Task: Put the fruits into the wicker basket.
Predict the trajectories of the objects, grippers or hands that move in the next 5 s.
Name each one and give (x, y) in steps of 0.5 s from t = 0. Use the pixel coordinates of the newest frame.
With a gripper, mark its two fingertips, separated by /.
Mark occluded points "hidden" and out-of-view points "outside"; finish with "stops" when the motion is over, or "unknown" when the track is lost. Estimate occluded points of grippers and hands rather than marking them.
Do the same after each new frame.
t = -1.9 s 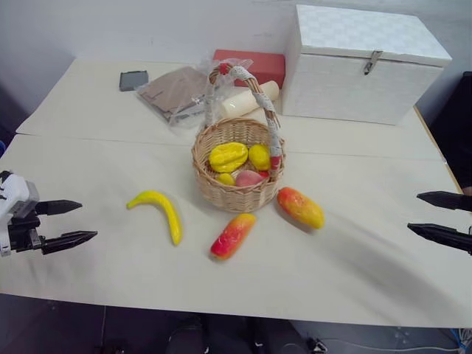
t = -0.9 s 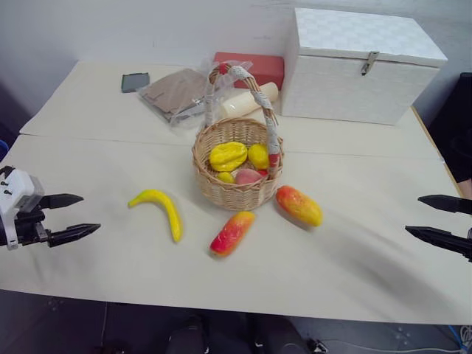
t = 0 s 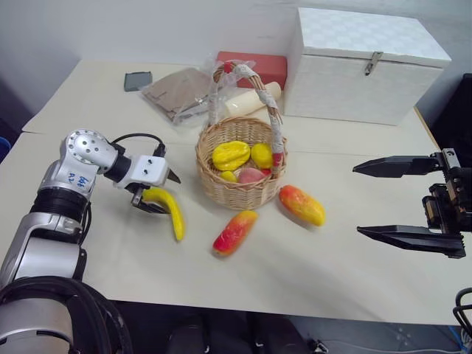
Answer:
yellow banana: (162, 209) (164, 212) (182, 169) (224, 141) (239, 155) stops
mostly red mango: (234, 232) (234, 232) (234, 232) (234, 232) (234, 232) (234, 232) (234, 232) (240, 234) (244, 225) (241, 177) (238, 130)
left gripper: (181, 183)/(170, 213) (178, 206)/(172, 215) (188, 156)/(191, 169) (228, 122)/(229, 138) (240, 121)/(240, 146) (233, 164)/(235, 181) (225, 207)/(230, 216) (234, 224)/(240, 232) (242, 221)/(248, 229) (240, 173)/(246, 181) (238, 126)/(244, 133)
right gripper: (352, 170)/(356, 229) (351, 164)/(350, 220) (349, 154)/(344, 206) (347, 153)/(336, 201) (345, 158)/(332, 206) (349, 172)/(337, 221) (353, 186)/(342, 236) (353, 190)/(339, 240) (351, 189)/(335, 237) (346, 182)/(330, 228) (340, 174)/(325, 220)

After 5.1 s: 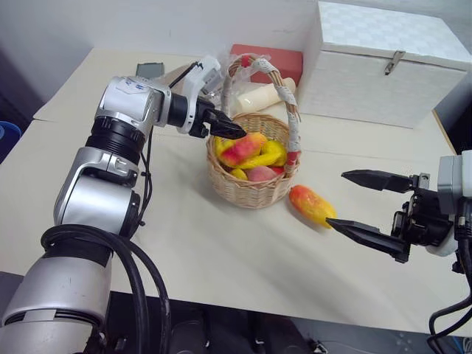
yellow banana: (239, 155) (239, 155) (239, 155) (239, 155) (237, 156) (230, 159) (230, 159) (230, 159) (231, 158) (251, 160) (324, 172)
mostly red mango: (243, 149) (246, 156) (237, 158) (237, 158) (236, 158) (228, 156) (228, 156) (228, 156) (229, 157) (250, 162) (327, 176)
yellow-orange mango: (303, 205) (303, 205) (303, 205) (302, 205) (300, 183) (278, 120) (255, 136) (252, 136) (255, 137) (277, 144) (358, 169)
wicker basket: (241, 151) (241, 151) (241, 151) (241, 151) (241, 151) (241, 151) (241, 151) (241, 151) (242, 151) (262, 154) (341, 170)
left gripper: (240, 128)/(247, 135) (206, 121)/(204, 158) (231, 150)/(222, 196) (229, 149)/(223, 195) (220, 136)/(218, 180) (213, 123)/(216, 167) (210, 121)/(216, 165) (212, 118)/(218, 162) (215, 116)/(221, 160) (222, 116)/(227, 158) (232, 115)/(235, 157)
right gripper: (341, 174)/(325, 219) (407, 210)/(381, 239) (355, 200)/(333, 226) (310, 196)/(294, 216) (309, 178)/(291, 195) (289, 111)/(271, 133) (278, 118)/(261, 142) (292, 141)/(273, 166) (270, 134)/(249, 151) (286, 148)/(278, 154) (367, 167)/(355, 175)

